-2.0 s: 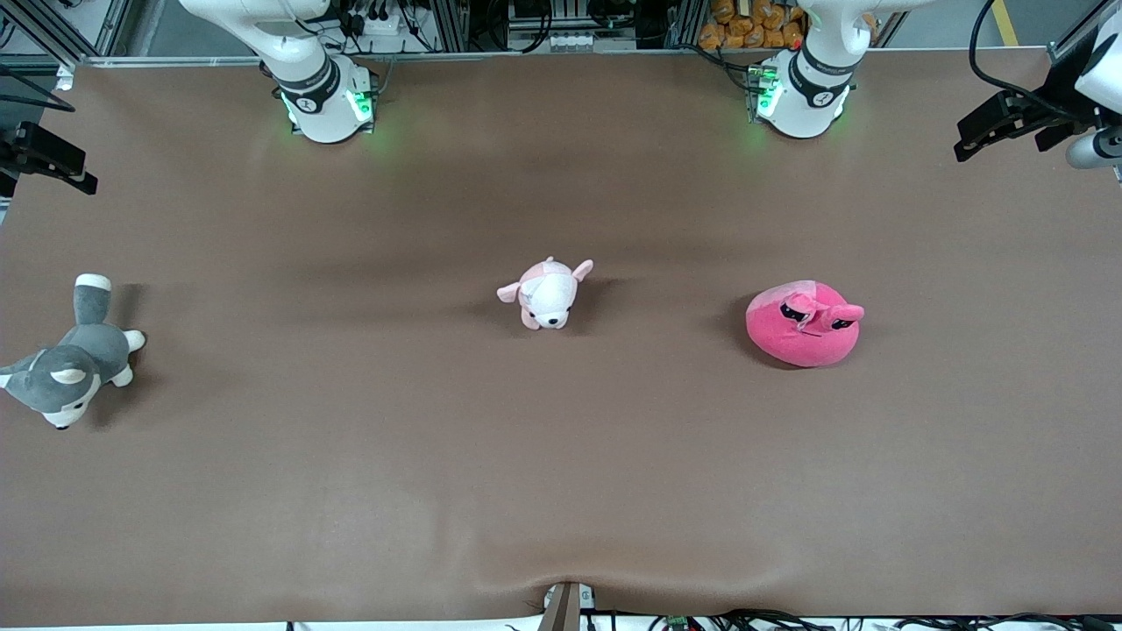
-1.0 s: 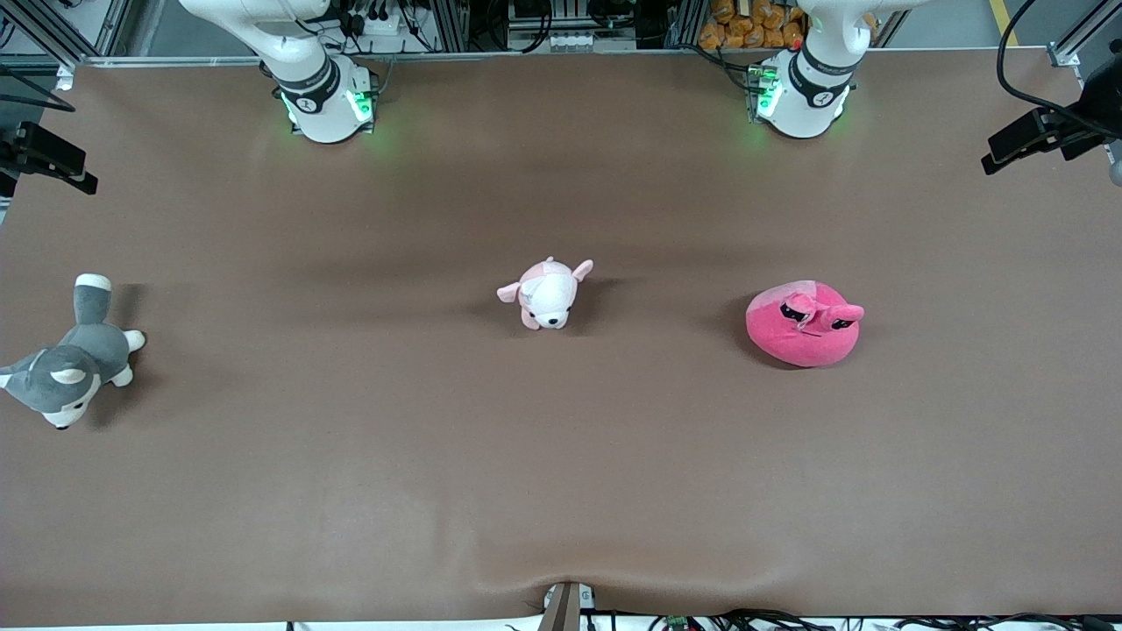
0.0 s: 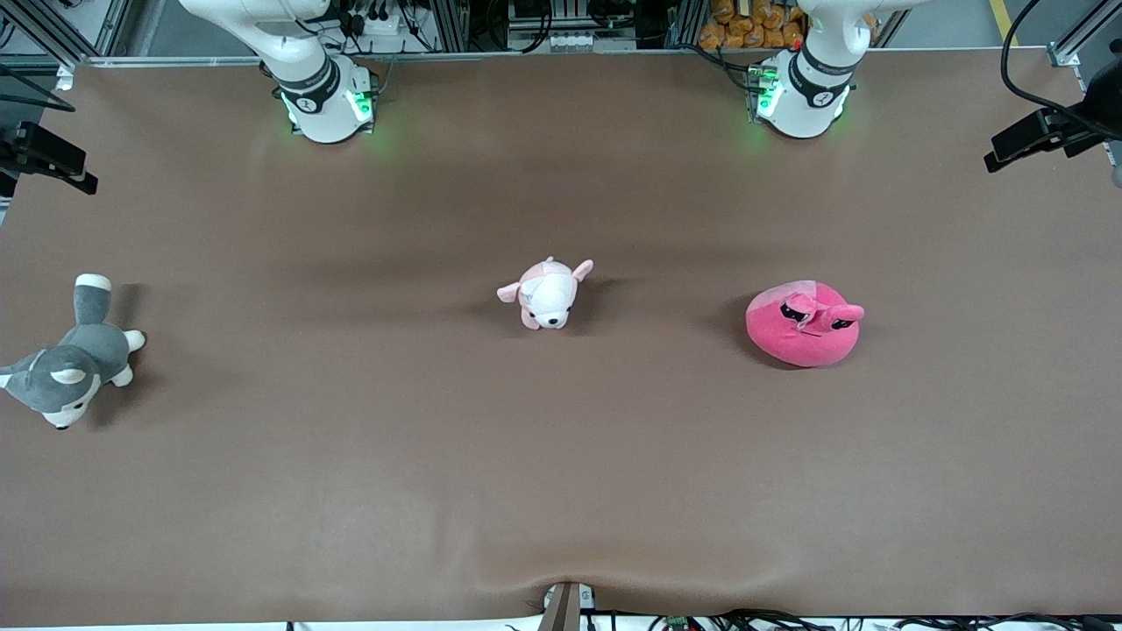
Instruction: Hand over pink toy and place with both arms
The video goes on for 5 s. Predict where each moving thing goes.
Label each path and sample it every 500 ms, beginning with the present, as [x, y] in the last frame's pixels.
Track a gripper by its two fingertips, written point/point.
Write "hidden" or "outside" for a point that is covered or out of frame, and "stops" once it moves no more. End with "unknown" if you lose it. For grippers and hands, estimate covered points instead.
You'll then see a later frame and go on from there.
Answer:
round pink plush toy: [803, 324] [803, 324] [803, 324] [803, 324] [803, 324] [803, 324] [803, 324] [803, 324] [802, 323] [800, 310] [786, 298]
robot's left gripper: [994, 169]/[1067, 152] [992, 173]/[1064, 156] [976, 193]/[1039, 164] [971, 234]/[1017, 189] [949, 265]/[970, 210] [909, 298]/[912, 241] [866, 329]/[864, 275] [846, 329]/[845, 298] [843, 317]/[843, 310] [842, 299]/[842, 293] [840, 280]/[840, 273]
robot's right gripper: [15, 190]/[92, 187] [15, 190]/[92, 187] [15, 190]/[92, 187] [15, 190]/[92, 187] [15, 190]/[92, 187] [15, 190]/[92, 187] [15, 190]/[92, 187] [15, 190]/[92, 188] [15, 190]/[92, 188] [16, 190]/[93, 188] [20, 224]/[95, 221]

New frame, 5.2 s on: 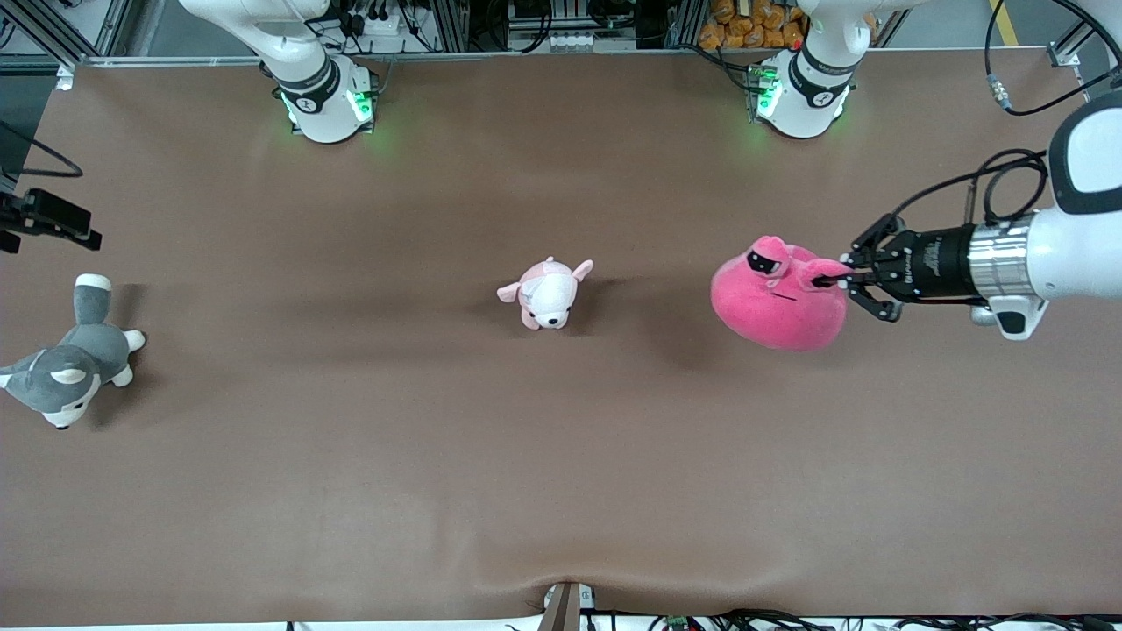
round pink plush toy: [780, 294] [705, 281] [632, 279] [573, 284] [568, 280] [565, 279] [582, 285] [554, 292] [483, 288] [385, 299] [276, 327]
robot's left gripper: [825, 274]/[825, 268] [747, 257]/[747, 250] [640, 245]/[639, 237] [584, 247]/[581, 240] [577, 251]/[575, 244] [580, 253]/[577, 246] [588, 257]/[585, 250] [605, 257]/[602, 250] [645, 277]/[630, 242] [754, 297]/[748, 229] [845, 300]/[870, 243]
robot's right gripper: [19, 245]/[95, 243] [120, 212]/[177, 236] [268, 184]/[306, 230] [447, 181]/[467, 239] [501, 202]/[508, 259] [515, 249]/[514, 272] [525, 268]/[525, 273] [506, 283]/[505, 288] [425, 292]/[424, 297] [297, 258]/[297, 264] [220, 316]/[221, 321]

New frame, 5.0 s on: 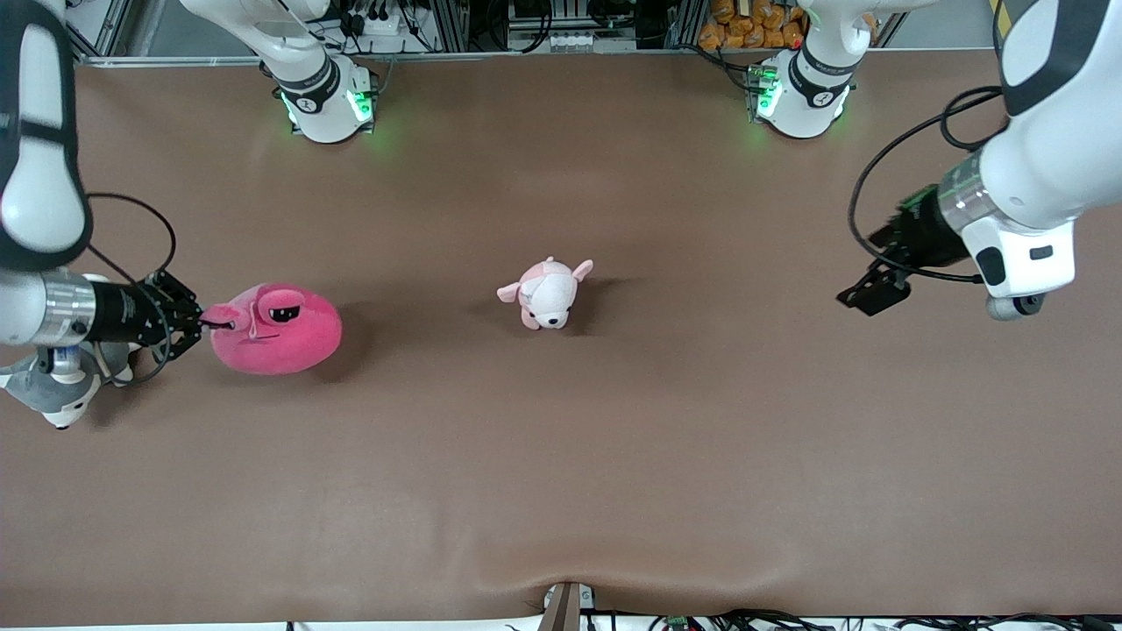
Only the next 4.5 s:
robot's left gripper: [848, 300]/[873, 244] [933, 276]/[998, 249] [969, 267]/[1042, 248] [968, 260]/[1041, 242] [971, 245]/[1044, 227] [950, 199]/[1019, 182] [933, 178]/[1004, 165] [940, 174]/[1014, 166] [951, 168]/[1027, 162] [953, 169]/[1029, 163]
robot's right gripper: [220, 317]/[220, 322] [231, 316]/[232, 320] [184, 297]/[194, 331] [134, 267]/[161, 313] [70, 184]/[125, 209] [36, 190]/[112, 188] [45, 180]/[118, 170] [20, 180]/[99, 169] stops

